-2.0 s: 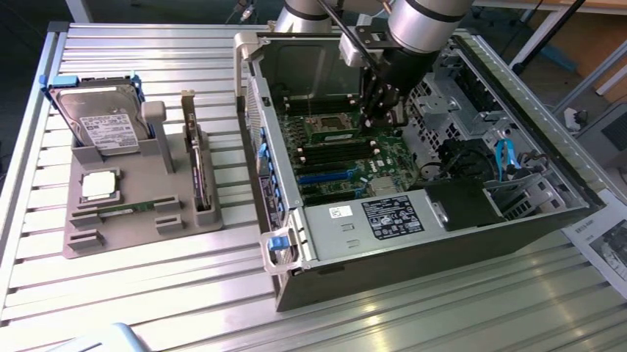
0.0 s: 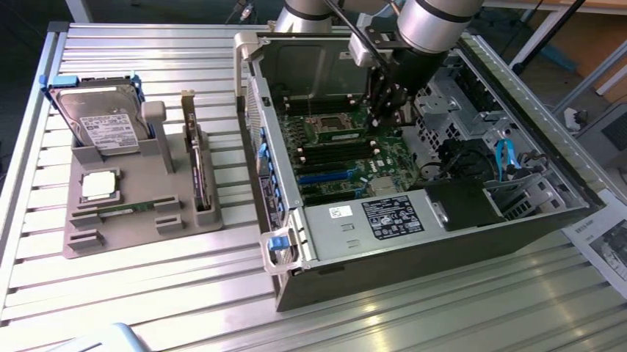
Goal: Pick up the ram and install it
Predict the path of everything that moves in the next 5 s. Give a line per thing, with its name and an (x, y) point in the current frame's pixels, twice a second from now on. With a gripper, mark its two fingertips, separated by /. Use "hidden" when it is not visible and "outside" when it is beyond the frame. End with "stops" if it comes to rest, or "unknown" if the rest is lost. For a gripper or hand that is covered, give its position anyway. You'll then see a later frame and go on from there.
green RAM stick: (349, 135) (347, 140) (346, 142) (345, 144) (344, 144) stops
black robot gripper: (370, 133)/(368, 128) (368, 138)/(366, 133) (367, 140)/(365, 135) (366, 141)/(364, 136) (365, 142)/(363, 137) stops

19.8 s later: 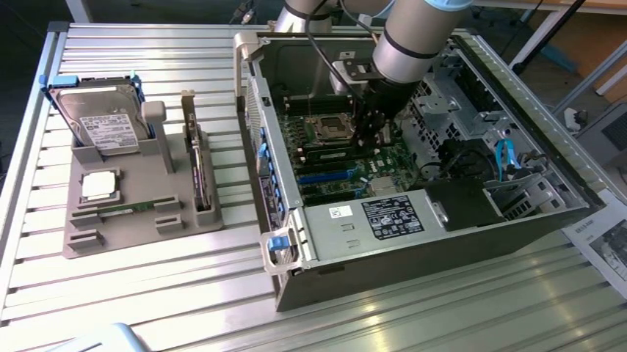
black robot gripper: (357, 151)/(354, 142) (358, 147)/(355, 138) (360, 143)/(357, 135) (362, 140)/(359, 131) (364, 136)/(361, 128) (365, 133)/(362, 124) (367, 129)/(364, 120) (370, 123)/(367, 115) (374, 116)/(371, 107) (379, 107)/(376, 99) (381, 102)/(378, 93)

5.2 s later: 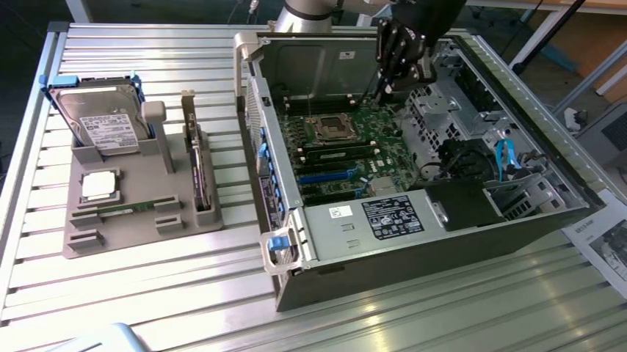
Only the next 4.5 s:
black robot gripper: (382, 100)/(379, 91) (383, 99)/(380, 90) (383, 99)/(380, 90) (383, 98)/(380, 91) (382, 97)/(380, 92) (382, 97)/(380, 92) (384, 97)/(382, 92) (388, 97)/(386, 92) (401, 97)/(399, 92) (409, 96)/(407, 91)

